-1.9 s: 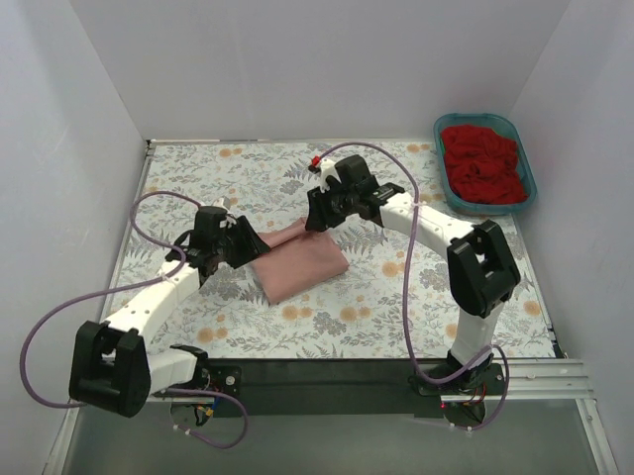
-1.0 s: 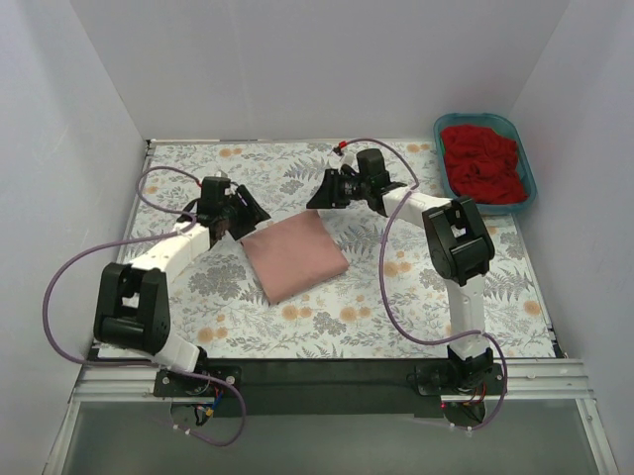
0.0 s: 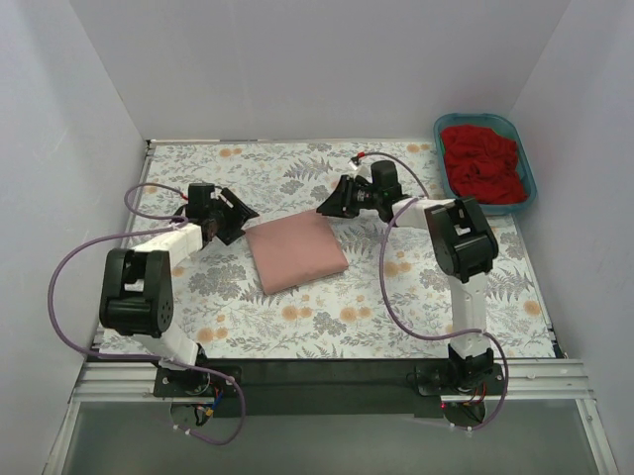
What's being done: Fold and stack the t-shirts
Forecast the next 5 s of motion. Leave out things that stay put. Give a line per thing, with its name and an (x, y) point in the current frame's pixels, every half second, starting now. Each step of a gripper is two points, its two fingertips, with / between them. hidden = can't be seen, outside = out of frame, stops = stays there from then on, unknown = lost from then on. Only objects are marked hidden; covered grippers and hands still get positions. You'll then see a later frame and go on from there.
robot's left gripper: (246, 231)/(259, 214) (278, 270)/(284, 264) (263, 291)/(271, 282) (215, 269)/(242, 249) (229, 263)/(251, 249) (268, 269)/(274, 263) (251, 258)/(275, 243) (317, 268)/(339, 275) (333, 268)/(348, 280) (334, 273)/(337, 275) (335, 269)/(339, 271)
robot's right gripper: (316, 210)/(321, 212) (327, 250)/(331, 251) (339, 263)/(342, 264) (277, 263)/(281, 262) (284, 260)/(289, 261) (312, 242)/(316, 245) (330, 230)/(340, 231) (385, 249)/(409, 251) (394, 259)/(418, 263) (383, 261)/(405, 266) (341, 254)/(359, 261)

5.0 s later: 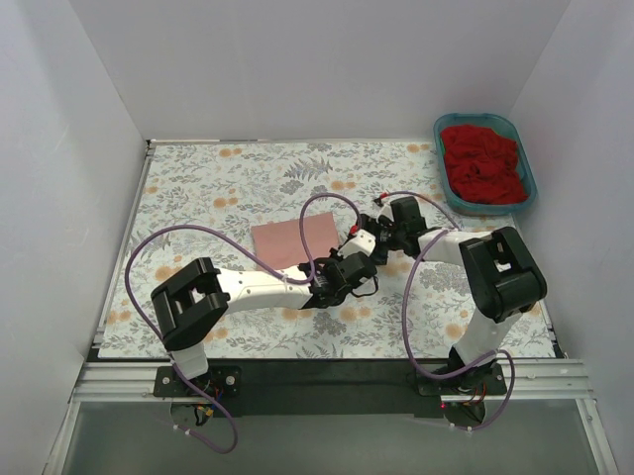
pink t-shirt: (297, 253) (299, 254) (315, 258) (374, 265) (430, 261) (467, 256) (496, 260) (507, 263) (512, 263) (511, 263) (507, 265)
robot's left gripper: (335, 270)/(338, 272) (335, 273)/(339, 275) (329, 254)/(354, 261) (240, 220)/(270, 214) (218, 217)/(248, 207) stops
robot's right gripper: (338, 253)/(355, 260) (315, 264)/(322, 266) (339, 269)/(339, 269) (410, 275)/(410, 275) (468, 274)/(468, 274) (500, 260)/(500, 260) (526, 273)/(526, 273) (528, 274)/(537, 272) (510, 246)/(533, 246) (465, 251)/(485, 251) (471, 258)/(471, 258)

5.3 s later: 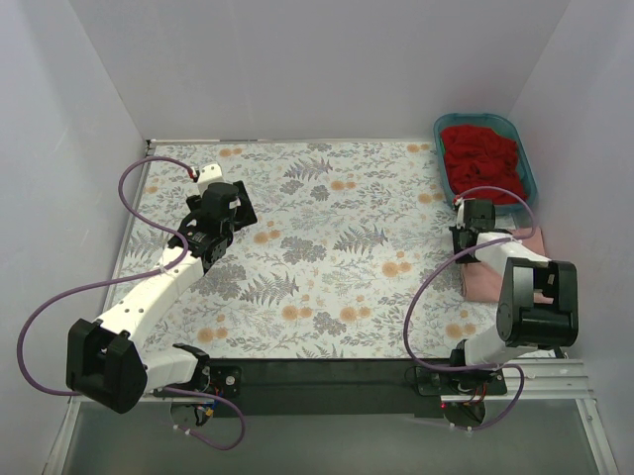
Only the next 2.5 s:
robot's left gripper: (217, 217)/(246, 207) (217, 217)/(246, 207) (207, 218)/(241, 204) (141, 244)/(165, 225) (144, 258)/(169, 238) (147, 255)/(171, 236)
robot's right gripper: (465, 259)/(465, 259) (452, 262)/(470, 261) (481, 194)/(519, 207) (526, 233)/(572, 247) (497, 243)/(544, 250) (493, 244)/(540, 248)

